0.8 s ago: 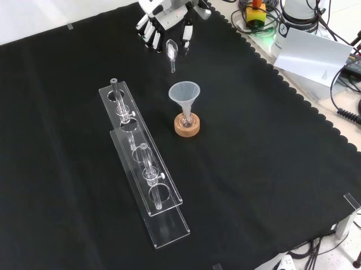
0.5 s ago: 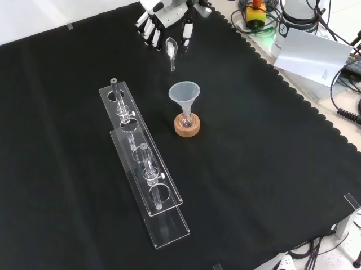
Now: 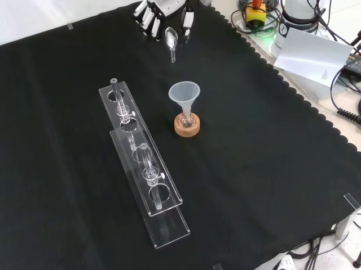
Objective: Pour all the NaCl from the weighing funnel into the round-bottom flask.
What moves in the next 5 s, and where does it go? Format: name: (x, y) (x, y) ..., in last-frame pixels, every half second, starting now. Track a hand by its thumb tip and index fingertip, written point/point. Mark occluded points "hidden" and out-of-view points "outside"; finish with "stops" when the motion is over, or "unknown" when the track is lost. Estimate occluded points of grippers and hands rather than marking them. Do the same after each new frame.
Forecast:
glass weighing funnel: (171, 41) (173, 43) (177, 51) (180, 57) (180, 58) (185, 62) (190, 66) (185, 65) (180, 63) (176, 62) (177, 63)
five-fingered robot hand: (185, 40)/(158, 39) (188, 42)/(160, 42) (191, 49)/(164, 51) (194, 55)/(167, 58) (194, 56)/(168, 60) (198, 58)/(172, 64) (203, 61)/(177, 69) (198, 61)/(172, 68) (193, 60)/(167, 67) (190, 60)/(163, 66) (190, 60)/(163, 68)

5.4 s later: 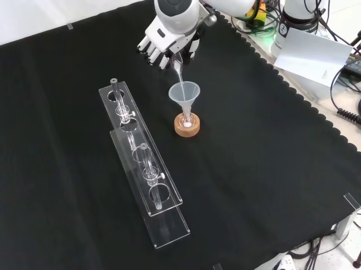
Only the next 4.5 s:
glass weighing funnel: (177, 64) (178, 65) (179, 66) (180, 67) (181, 67) (182, 69) (182, 68) (182, 67) (179, 64) (174, 57)
five-fingered robot hand: (190, 61)/(163, 69) (190, 61)/(164, 70) (191, 62)/(165, 71) (191, 62)/(167, 73) (191, 62)/(168, 74) (192, 63)/(171, 76) (192, 62)/(170, 76) (192, 61)/(169, 73) (191, 59)/(166, 69) (187, 52)/(160, 60)

